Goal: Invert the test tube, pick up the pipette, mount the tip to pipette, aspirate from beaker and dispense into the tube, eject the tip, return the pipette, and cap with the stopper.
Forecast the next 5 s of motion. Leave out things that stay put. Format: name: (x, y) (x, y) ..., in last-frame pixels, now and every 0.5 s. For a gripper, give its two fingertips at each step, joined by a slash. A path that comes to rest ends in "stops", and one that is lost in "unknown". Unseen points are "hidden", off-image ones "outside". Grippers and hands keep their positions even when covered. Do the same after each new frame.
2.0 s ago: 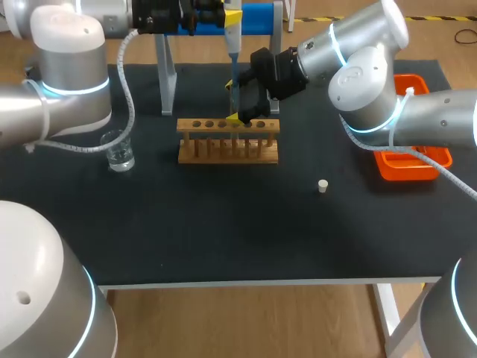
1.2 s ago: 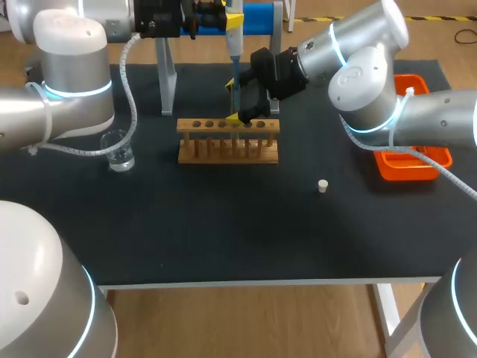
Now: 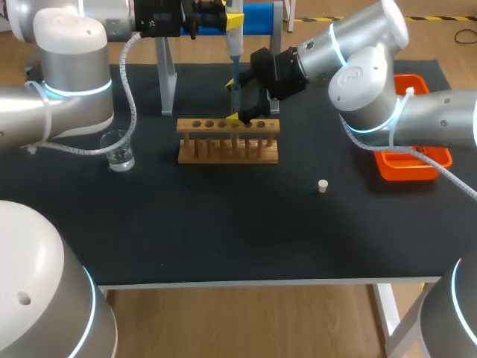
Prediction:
robot's right gripper: (226, 120)/(225, 92) (226, 120)/(225, 92) (239, 114)/(238, 85) (261, 103)/(261, 73) (268, 100)/(268, 70) (268, 100)/(268, 70) (268, 100)/(268, 70) (268, 100)/(268, 70) (268, 100)/(268, 70) (273, 92)/(273, 61) (282, 57)/(283, 28)

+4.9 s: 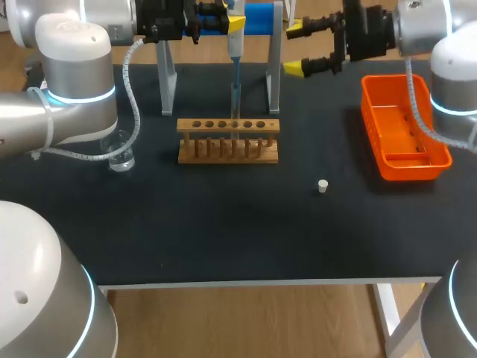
robot's right gripper: (281, 66)/(283, 36) (282, 28)/outside outside outside outside outside outside outside outside outside outside

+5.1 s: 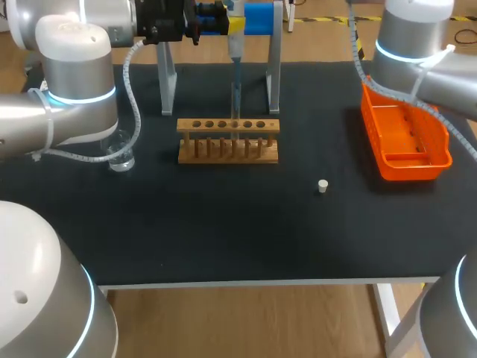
robot's right gripper: outside (263, 17)/outside (274, 67)/(272, 41) (252, 98)/(250, 73) (244, 109)/(243, 85) (233, 111)/(232, 86) (227, 116)/(228, 90) (222, 121)/(224, 94) stops

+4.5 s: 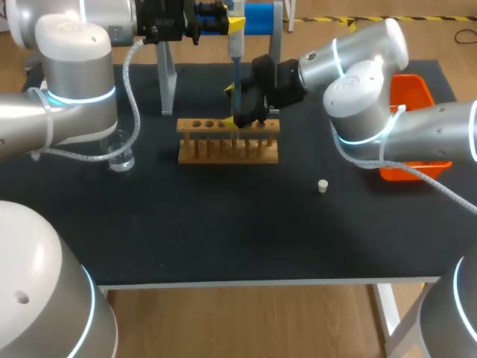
white and blue pipette: (236, 41) (237, 37) (237, 32) (237, 27) (238, 20) (239, 13) (231, 7) (211, 56) (192, 104) (208, 107) (224, 109)
robot's left gripper: (242, 12)/(245, 19) (243, 7)/(246, 15) (244, 3)/(247, 10) outside/(248, 4) outside outside outside (203, 24)/(207, 32) (196, 75)/(199, 82) (223, 82)/(226, 90) (234, 81)/(237, 89)

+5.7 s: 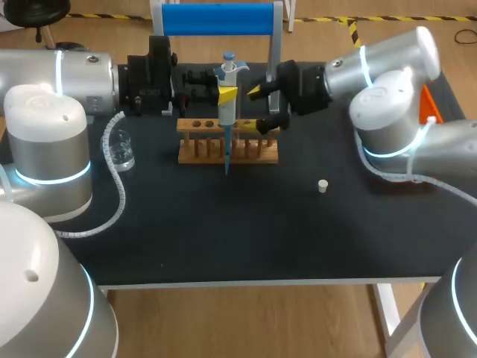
white and blue pipette: (227, 110) (227, 110) (227, 110) (227, 110) (227, 110) (227, 110) (228, 110) (228, 110) (231, 111) (236, 111) (247, 110)
robot's left gripper: (234, 80)/(237, 89) (234, 81)/(237, 89) (234, 81)/(237, 89) (234, 81)/(237, 89) (234, 81)/(237, 89) (234, 81)/(237, 89) (234, 81)/(237, 89) (235, 81)/(237, 89) (232, 74)/(239, 96) stops
robot's right gripper: (244, 128)/(247, 100) (260, 134)/(260, 102) (266, 135)/(262, 104) (248, 130)/(244, 101) (234, 123)/(231, 95) (222, 119)/(219, 97) (213, 115)/(211, 101) (213, 111)/(211, 103) (216, 113)/(215, 104) (221, 113)/(220, 104) (233, 112)/(231, 103)

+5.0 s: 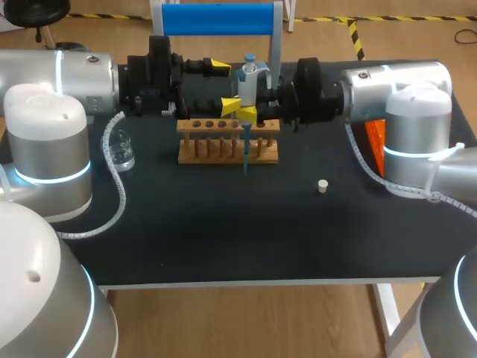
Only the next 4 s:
white and blue pipette: (247, 110) (259, 107) (282, 101) (305, 96) (320, 93) (341, 85) (391, 70) (426, 63) (443, 63)
robot's right gripper: (233, 112)/(231, 103) (244, 109)/(242, 100) (278, 96)/(277, 87) (305, 94)/(304, 86) (305, 94)/(304, 86) (324, 83)/(323, 75) (383, 65)/(380, 57) (423, 55)/(420, 47) (441, 55)/(437, 48)

